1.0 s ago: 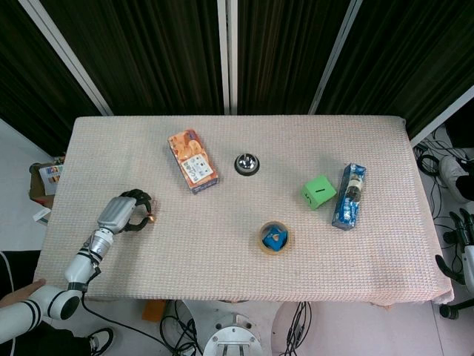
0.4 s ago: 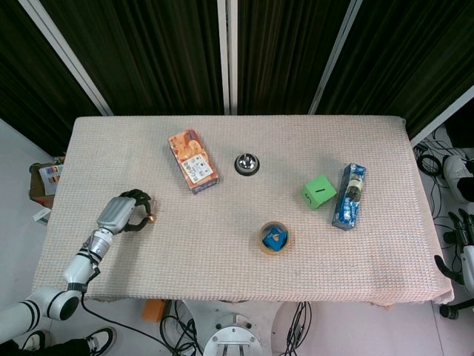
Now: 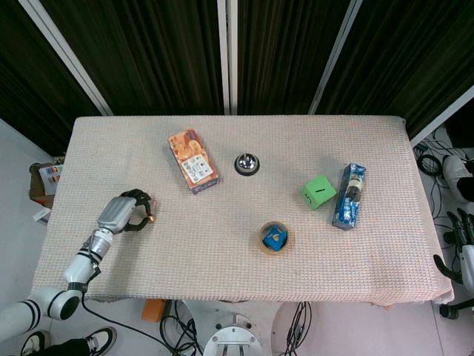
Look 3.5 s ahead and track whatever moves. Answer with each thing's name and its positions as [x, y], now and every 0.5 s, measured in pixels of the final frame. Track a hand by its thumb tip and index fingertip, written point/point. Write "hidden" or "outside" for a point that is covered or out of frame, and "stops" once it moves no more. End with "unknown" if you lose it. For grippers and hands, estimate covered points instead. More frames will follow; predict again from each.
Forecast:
small golden bell: [152, 218] [152, 218] [151, 214] [147, 206] [130, 196] [142, 205] [148, 217] [149, 218]
left robot hand: [148, 219]/[149, 214] [148, 219]/[149, 215] [147, 215]/[148, 211] [143, 207]/[144, 203] [125, 196]/[126, 191] [137, 205]/[137, 201] [144, 216]/[145, 213] [147, 218]/[147, 215]

